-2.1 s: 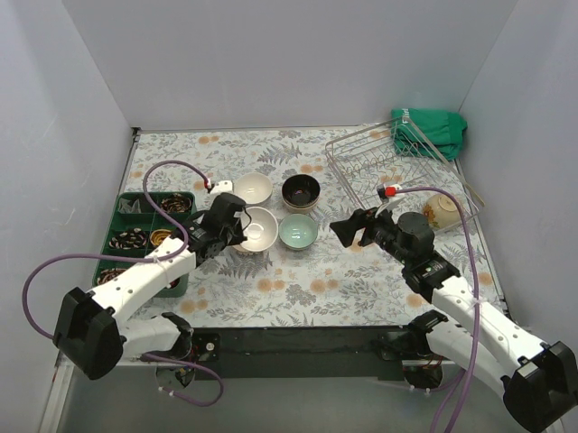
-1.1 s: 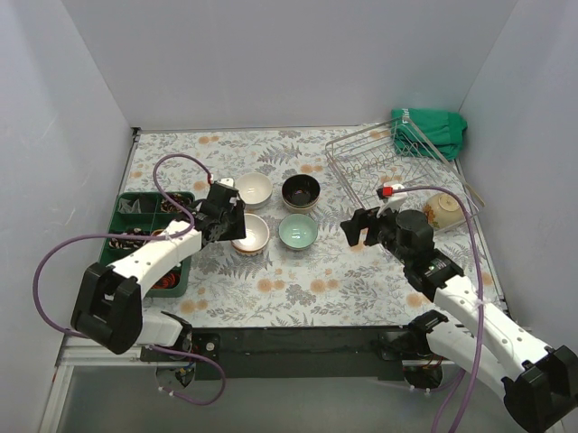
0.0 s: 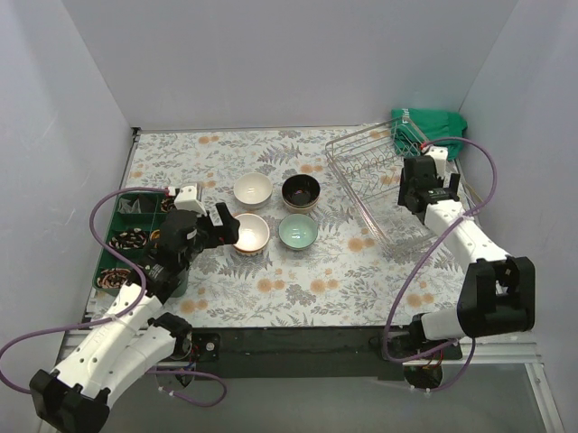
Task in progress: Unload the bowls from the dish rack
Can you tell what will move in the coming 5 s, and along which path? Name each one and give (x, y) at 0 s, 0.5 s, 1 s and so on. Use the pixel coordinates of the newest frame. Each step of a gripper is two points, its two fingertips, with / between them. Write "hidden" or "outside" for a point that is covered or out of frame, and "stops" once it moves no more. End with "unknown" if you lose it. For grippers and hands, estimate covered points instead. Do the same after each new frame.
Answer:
beige patterned bowl: hidden (437, 203) (428, 191) hidden hidden hidden hidden (435, 192) stops
robot's right gripper: (415, 199)/(447, 203) (417, 198)/(447, 205) (394, 183)/(422, 185) (397, 184)/(425, 179) (404, 185)/(431, 177) (408, 188)/(436, 181) (411, 192)/(439, 185) (408, 191)/(435, 183) (410, 192)/(436, 183) (413, 195)/(438, 187) (419, 200)/(440, 192)

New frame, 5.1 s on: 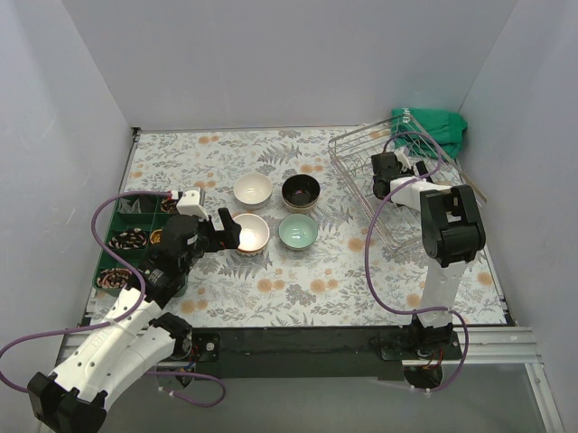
beige patterned bowl: (437, 194) (440, 197) (439, 196) hidden hidden hidden hidden (419, 200) (408, 191) (394, 186) (371, 187)
robot's left gripper: (207, 226)/(239, 225) (207, 226)/(239, 225) (207, 226)/(239, 225) (207, 226)/(239, 225) (207, 226)/(239, 225) (207, 226)/(239, 225) (207, 226)/(239, 225) (207, 226)/(239, 225) (210, 225)/(241, 224) (232, 224)/(260, 225) (269, 216)/(292, 214)
robot's right gripper: (419, 200)/(440, 192) (425, 191)/(430, 189) (418, 195)/(440, 188) (422, 204)/(445, 196) (422, 204)/(447, 195) (428, 206)/(448, 196) (419, 207)/(438, 195) (406, 198)/(428, 189) (396, 183)/(422, 180) (381, 176)/(408, 178) (361, 179)/(385, 179)

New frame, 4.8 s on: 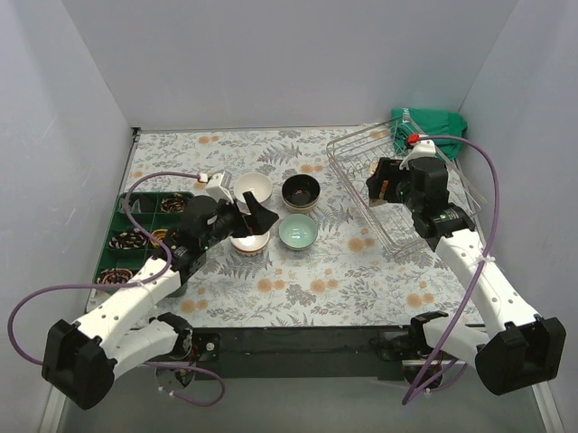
beige patterned bowl: (381, 183) (351, 194) (337, 200) (335, 205) (325, 197) (308, 178) (302, 187) stops
robot's left gripper: (253, 217)/(278, 215) (297, 213)/(319, 209) (311, 214)/(330, 206) (327, 211)/(328, 210) (306, 209)/(308, 208) (289, 176)/(291, 176) (285, 186)/(288, 186) (277, 180)/(300, 180) (243, 179)/(276, 177) (178, 220)/(211, 216) (166, 236)/(196, 234)
robot's right gripper: (369, 179)/(394, 180) (348, 191)/(367, 190) (340, 197)/(355, 195) (340, 203)/(353, 201) (345, 207)/(363, 202) (360, 212)/(384, 207) (362, 215)/(387, 210) (362, 218)/(387, 213) (375, 219)/(402, 216) (405, 220)/(439, 221) (415, 229)/(451, 231)

